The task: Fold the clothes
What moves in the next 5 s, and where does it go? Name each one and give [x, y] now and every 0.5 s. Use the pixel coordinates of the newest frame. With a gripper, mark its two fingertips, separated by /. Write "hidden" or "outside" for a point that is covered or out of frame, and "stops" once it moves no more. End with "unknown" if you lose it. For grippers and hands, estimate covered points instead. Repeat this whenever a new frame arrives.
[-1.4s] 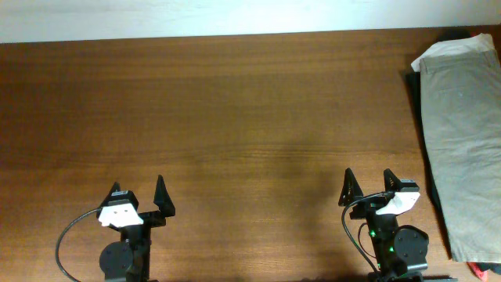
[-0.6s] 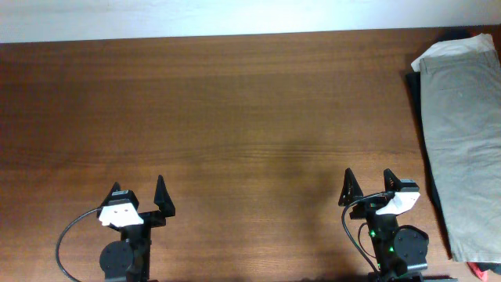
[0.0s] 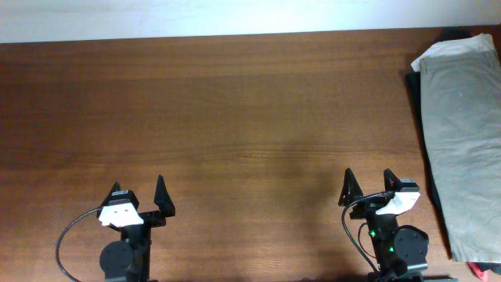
khaki shorts: [470, 155] [470, 155] [470, 155] [470, 155] [470, 155] [470, 155] [470, 155] [471, 155] [478, 152] [486, 150] [421, 145]
robot's right gripper: [349, 169]/[385, 170] [349, 169]/[385, 170] [349, 169]/[385, 170] [349, 169]/[385, 169] [328, 178]/[361, 164] [370, 137]/[419, 127] [410, 35]/[459, 35] [422, 88]/[462, 82] [424, 97]/[445, 93] [443, 90]/[443, 90] [455, 55]/[455, 55]

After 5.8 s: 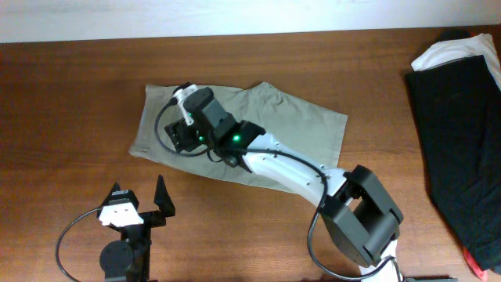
khaki shorts: [243, 136] [243, 139] [243, 139] [243, 139] [243, 139] [249, 127] [253, 123] stops
robot's left gripper: [118, 184]/[158, 177] [118, 184]/[158, 177] [118, 184]/[158, 177] [118, 184]/[158, 177] [118, 184]/[158, 177] [118, 184]/[158, 177] [118, 184]/[158, 177] [118, 184]/[158, 177] [118, 183]/[158, 177] [127, 154]/[171, 162] [141, 79]/[174, 76]
robot's right gripper: [168, 127]/[194, 111] [311, 116]/[349, 118] [319, 153]/[350, 159] [317, 155]/[344, 162] [321, 157]/[337, 161] [337, 146]/[337, 146] [318, 111]/[347, 116] [338, 111]/[373, 118] [407, 112]/[442, 129] [414, 114]/[448, 132] [414, 113]/[449, 131]

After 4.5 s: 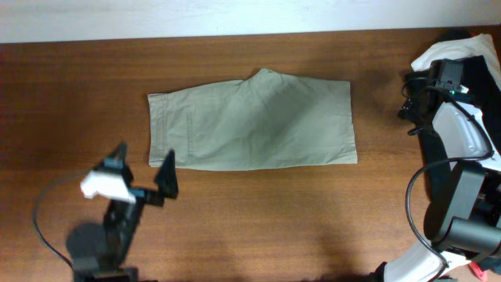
khaki shorts: [254, 124] [254, 124] [254, 124] [254, 124] [254, 124] [254, 124] [235, 122] [200, 119] [177, 117] [189, 119] [197, 121]
robot's left gripper: [126, 147]/[170, 154] [141, 79]/[173, 74] [137, 119]/[165, 108] [140, 132]/[165, 119] [150, 133]/[172, 120] [166, 136]/[166, 136] [122, 140]/[122, 140] [82, 93]/[82, 93] [145, 76]/[145, 76] [194, 88]/[194, 88] [212, 98]/[212, 98]

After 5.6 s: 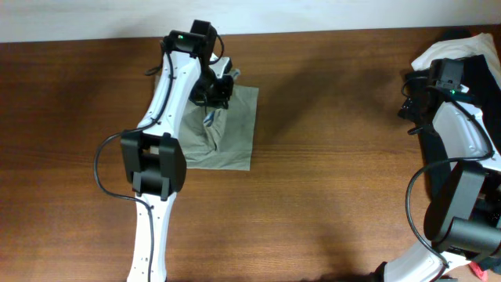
khaki shorts: [205, 123] [208, 123] [210, 124] [210, 124] [210, 124] [210, 124] [210, 124] [212, 129] [223, 133] [230, 139] [231, 144]
robot's left gripper: [228, 105]/[228, 105] [227, 106]/[241, 105] [240, 97]/[257, 96] [244, 98]/[264, 98] [238, 102]/[257, 102] [244, 102]/[262, 101] [249, 103]/[249, 103] [248, 114]/[248, 114] [257, 110]/[257, 110] [252, 117]/[252, 117] [245, 133]/[263, 138]

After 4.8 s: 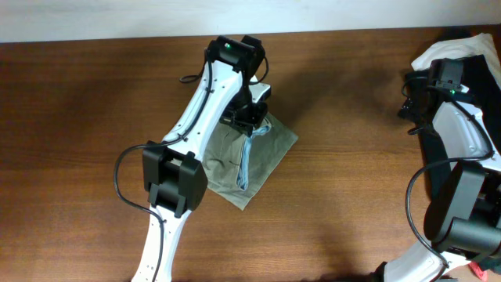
khaki shorts: [231, 143] [231, 145] [231, 145] [231, 145] [231, 145] [231, 145] [231, 145] [172, 130] [95, 99] [116, 90] [124, 94]
robot's left gripper: [251, 134]/[251, 134] [243, 125]/[265, 131] [168, 102]/[191, 98] [201, 115]/[209, 113] [104, 114]/[106, 109] [159, 107]/[175, 96] [197, 119]/[208, 118] [164, 102]/[164, 102] [51, 135]/[51, 135] [107, 128]/[107, 125] [108, 143]/[115, 128]

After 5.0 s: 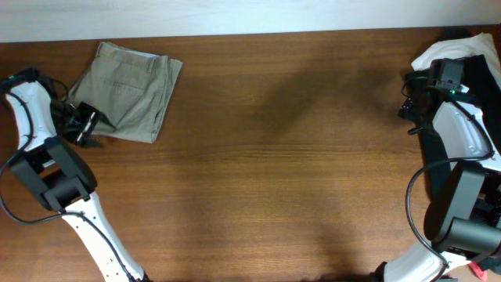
khaki shorts: [124, 94] [124, 94] [124, 94] [81, 105] [81, 105] [81, 105] [81, 105] [81, 105] [81, 103] [83, 86] [85, 74]
robot's left gripper: [108, 143]/[115, 128] [93, 83]/[93, 83] [95, 89]/[95, 89] [47, 109]/[47, 109] [56, 88]/[56, 88] [96, 123]/[96, 123] [87, 165]/[87, 165] [86, 164]/[86, 164] [78, 147]/[78, 147] [82, 118]/[82, 118] [88, 129]/[95, 121]

